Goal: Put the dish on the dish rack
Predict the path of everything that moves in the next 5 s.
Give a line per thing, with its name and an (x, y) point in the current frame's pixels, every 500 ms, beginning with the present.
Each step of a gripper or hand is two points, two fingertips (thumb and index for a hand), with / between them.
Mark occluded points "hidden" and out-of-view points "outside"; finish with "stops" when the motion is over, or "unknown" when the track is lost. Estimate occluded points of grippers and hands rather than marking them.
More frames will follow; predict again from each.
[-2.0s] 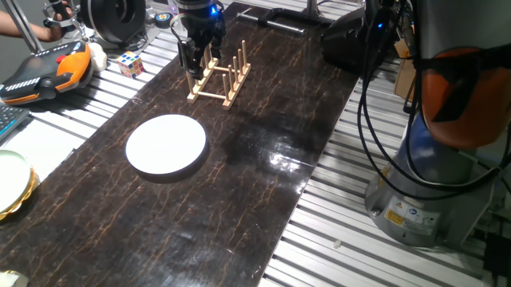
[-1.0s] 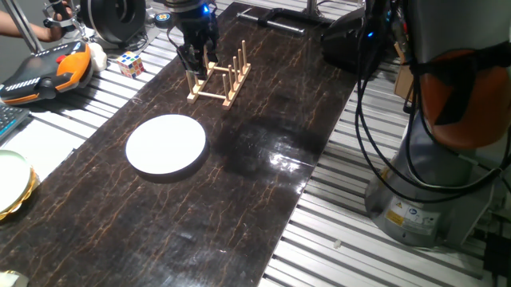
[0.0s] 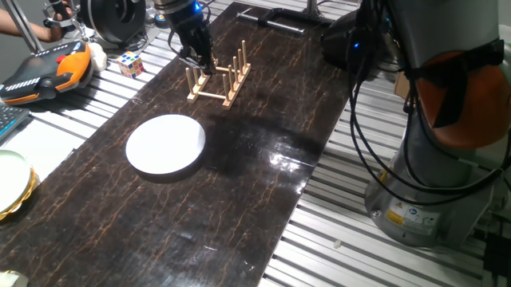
human hand: (64, 20)/(70, 10) (64, 21)/(70, 10) (53, 10)/(55, 2) (51, 6)/(54, 0) outside outside outside (46, 2)/(53, 0) (41, 4)/(50, 0) stops
gripper: (210, 71)/(210, 71) (210, 71)/(210, 71) (209, 72)/(209, 72) (209, 72)/(209, 72) (209, 72)/(209, 72) (193, 80)/(202, 73) (184, 93)/(193, 87) (182, 108)/(191, 101) (183, 118)/(193, 110) (184, 126)/(193, 118) (184, 130)/(194, 122)

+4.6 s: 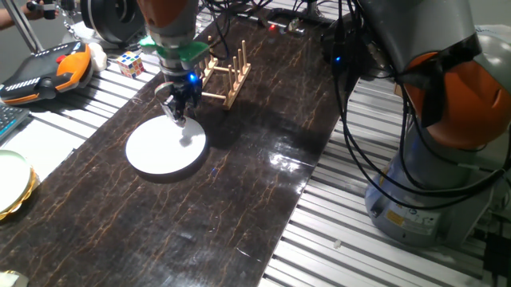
white round plate: (166, 144) (166, 144) (165, 145) (163, 146) (163, 142) (166, 133) (170, 119) (180, 108) stops
human hand: (41, 6)/(50, 1) (41, 8)/(49, 1) (41, 9)/(47, 2) (39, 7)/(46, 1) (38, 5)/(46, 0) outside outside outside outside (27, 7)/(38, 1) (28, 12)/(43, 4)
gripper: (184, 126)/(194, 118) (184, 131)/(194, 122) (185, 133)/(194, 125) (187, 130)/(190, 127) (183, 120)/(185, 119) (181, 104)/(182, 104) (182, 87)/(183, 86) (189, 76)/(190, 75) stops

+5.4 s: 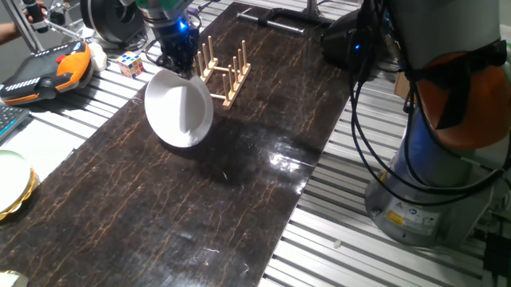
white round plate: (179, 108) (180, 105) (184, 85) (189, 59) (196, 41) (194, 43) (192, 42) (194, 39) (204, 24) (212, 18) (218, 13)
human hand: (30, 16)/(44, 6) (29, 13)/(42, 5) (26, 6)/(36, 0) outside outside outside (28, 9)/(42, 2) (28, 7)/(41, 1) (30, 3)/(40, 0) outside outside
gripper: (189, 76)/(190, 75) (189, 75)/(190, 75) (192, 52)/(192, 52) (193, 21)/(193, 21) (200, 7)/(201, 6) (200, 9)/(200, 8) (199, 9)/(200, 8) (201, 2)/(202, 1) outside outside outside

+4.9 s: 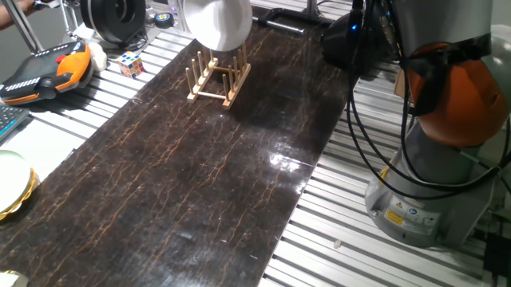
white round plate: (218, 14) (219, 12) (220, 15) (219, 16) (218, 21) (217, 28) (216, 35) (214, 41) (212, 45) (212, 46) (212, 49)
human hand: outside outside (41, 3)/(51, 0) (42, 4)/(52, 0) (42, 6)/(54, 1) (43, 8)/(55, 2) (43, 11)/(56, 2) (43, 13)/(55, 3) (43, 15)/(55, 4) stops
gripper: outside outside outside outside outside outside (221, 4)/(221, 3) (219, 12)/(220, 11) (218, 15)/(218, 14) (217, 17)/(218, 15) (214, 22)/(216, 18)

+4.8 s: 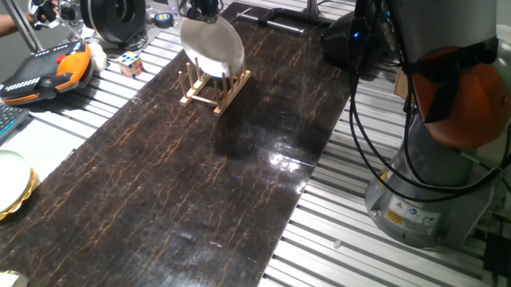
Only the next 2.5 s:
white round plate: (212, 46) (212, 53) (213, 60) stops
human hand: (42, 17)/(54, 5) (39, 17)/(51, 4) (37, 17)/(48, 3) (33, 16)/(45, 5) (30, 16)/(42, 6) (28, 16)/(41, 7)
gripper: (215, 19)/(217, 16) (213, 25)/(215, 21) (210, 29)/(213, 25) (202, 23)/(205, 19) (194, 20)/(194, 20) (195, 25)/(195, 25)

